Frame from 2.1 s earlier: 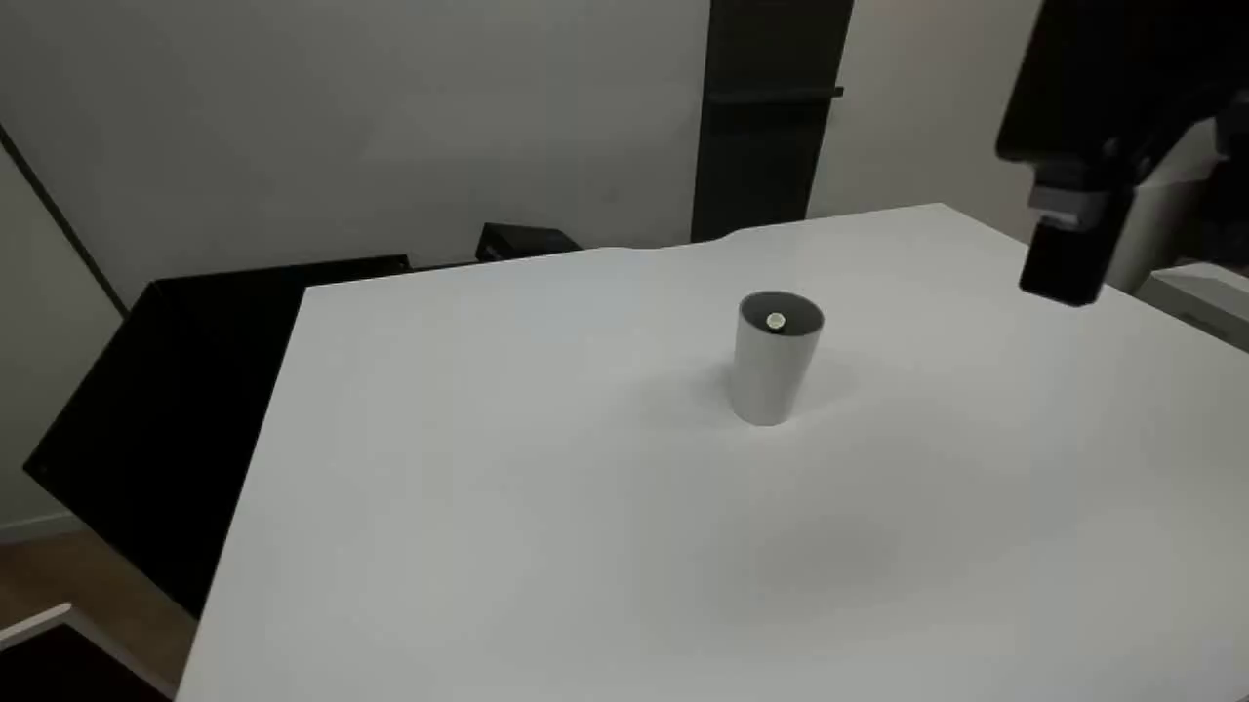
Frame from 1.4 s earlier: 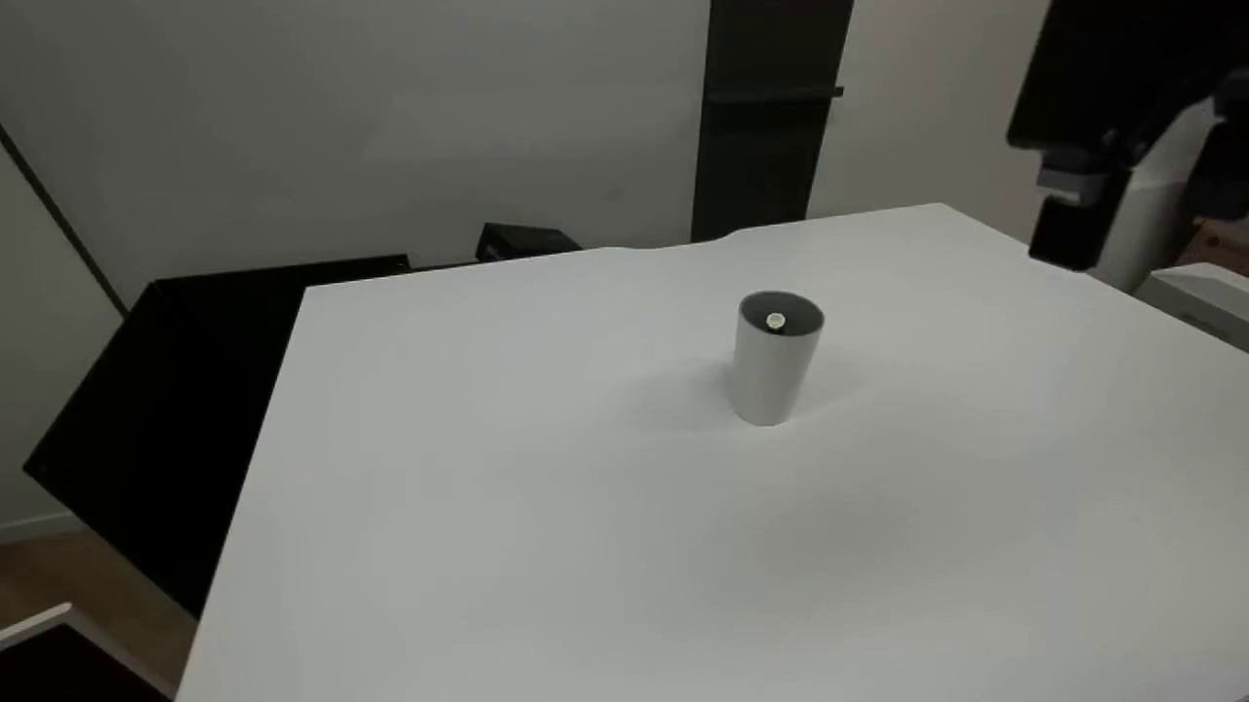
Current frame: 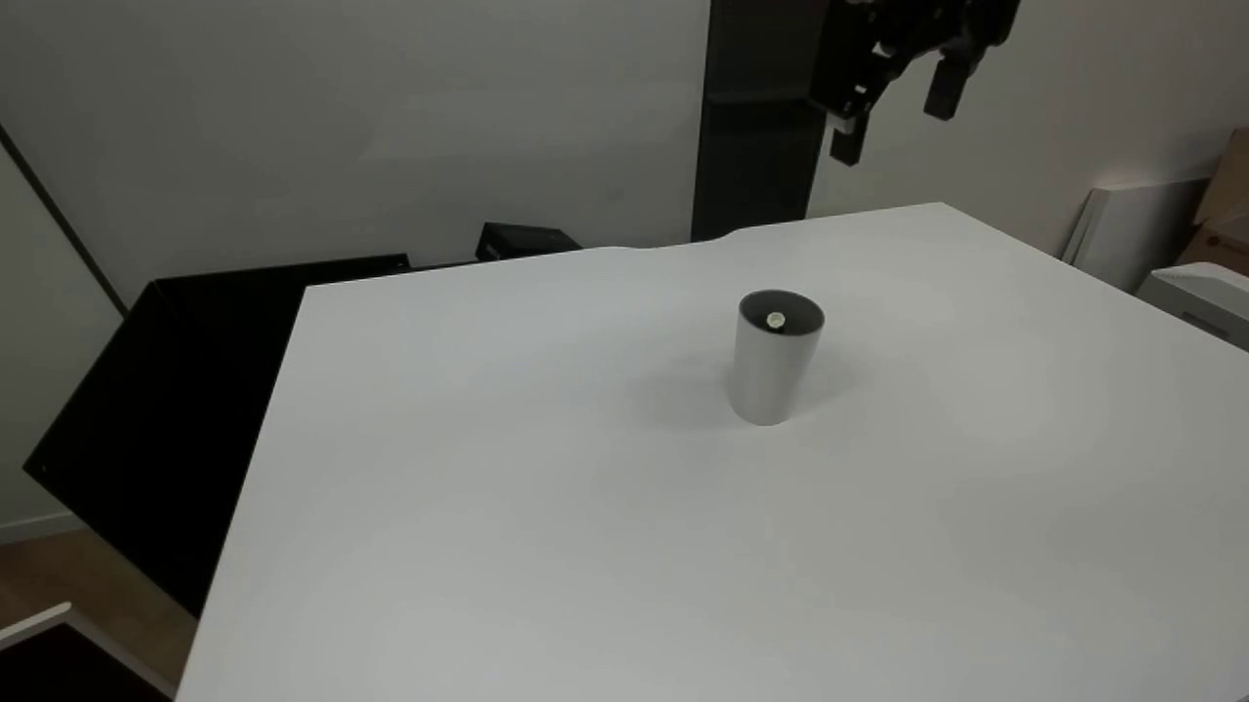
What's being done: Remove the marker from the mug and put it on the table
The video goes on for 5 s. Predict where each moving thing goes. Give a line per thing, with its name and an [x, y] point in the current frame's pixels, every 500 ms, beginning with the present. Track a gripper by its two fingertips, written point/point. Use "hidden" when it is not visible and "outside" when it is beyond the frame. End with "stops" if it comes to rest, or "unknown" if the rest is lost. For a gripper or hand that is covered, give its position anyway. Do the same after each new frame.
gripper: [932, 114]/[846, 156] [868, 172]/[788, 214] [860, 183]/[780, 224] [853, 244]/[781, 293] [843, 273]/[780, 332] [816, 272]/[755, 330] [798, 270]/[735, 328] [798, 284]/[734, 341] [801, 285]/[737, 342] [801, 293]/[742, 345] [787, 312]/[757, 338]

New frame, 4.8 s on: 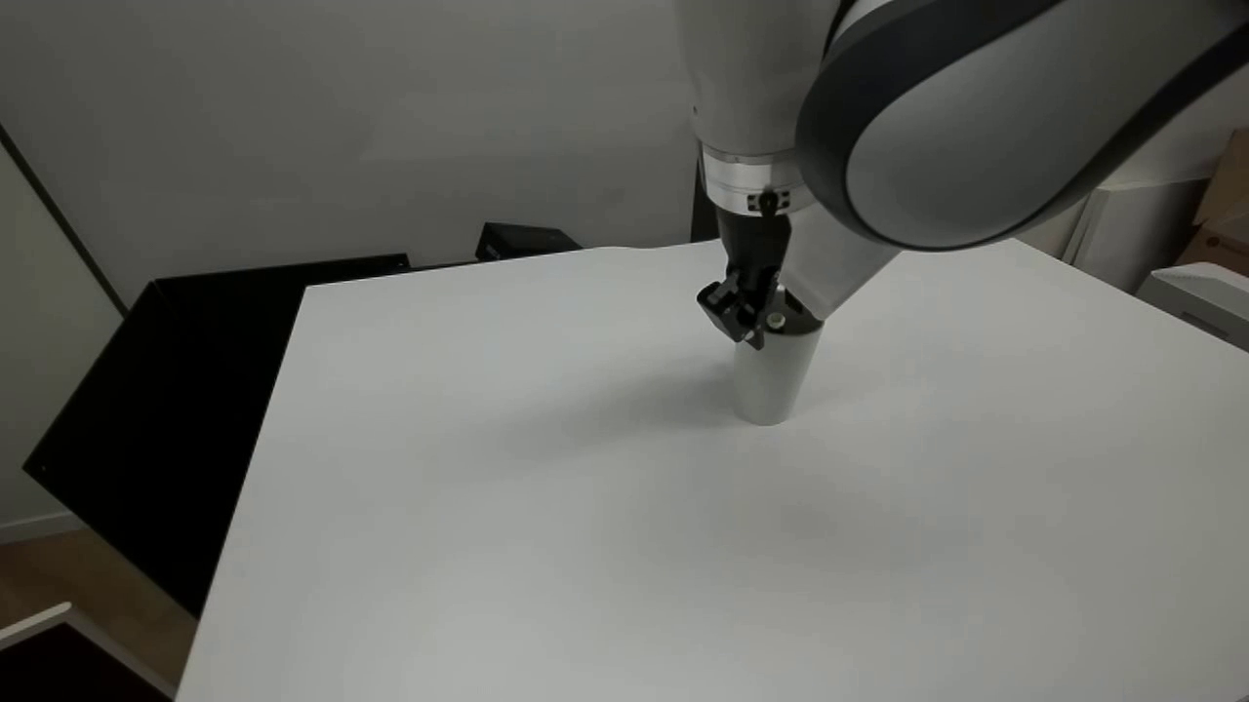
black marker with white cap: [773, 359] [779, 361] [783, 357] [795, 322] [810, 271] [856, 201] [924, 235] [980, 306] [988, 434] [987, 513] [1026, 543]
white mug: [775, 357] [787, 363] [788, 361] [796, 351] [800, 346] [810, 341] stops
gripper: [793, 305]/[751, 342] [781, 315]/[761, 332] [785, 307]/[765, 324] [797, 266]/[775, 282] [812, 222]/[788, 236] [864, 137]/[837, 151] [948, 106]/[918, 119] [1002, 244]/[970, 250] [1036, 382]/[1001, 380] [1021, 456]/[986, 442] [1079, 466]/[1041, 459]

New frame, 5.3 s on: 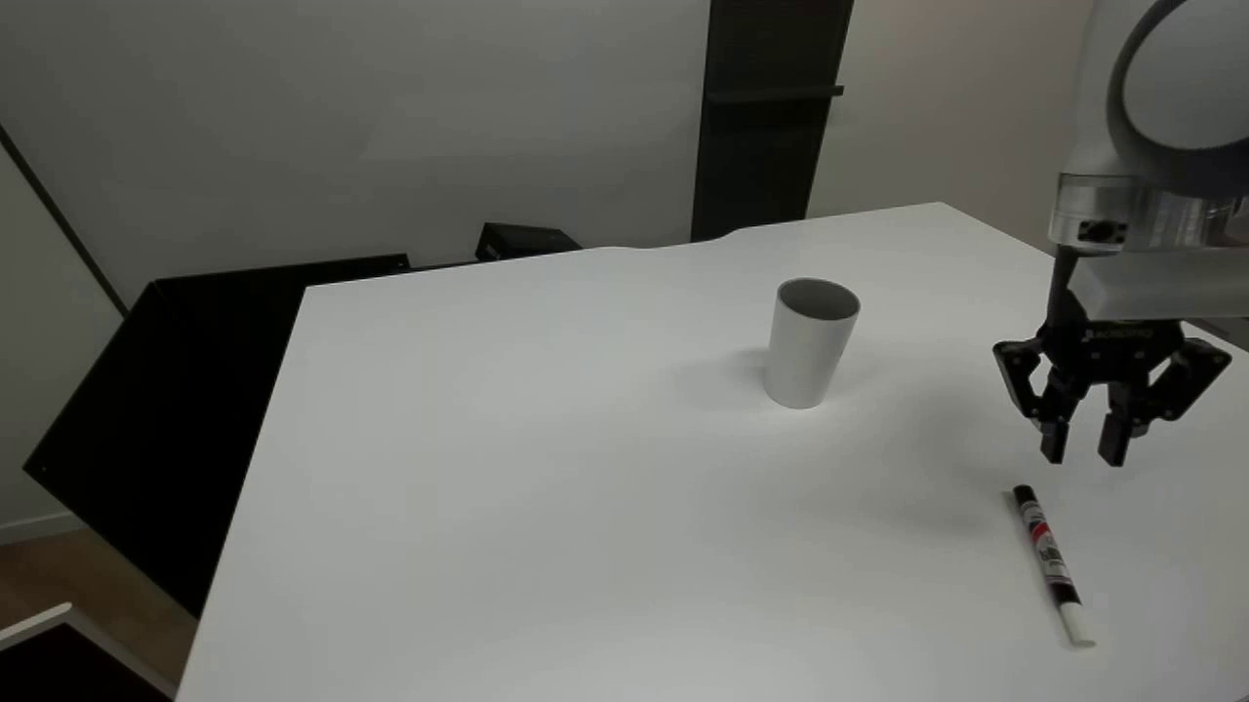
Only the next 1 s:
gripper: [1112, 455]/[1051, 454] [1134, 415]/[1018, 418] [1126, 369]/[993, 343]

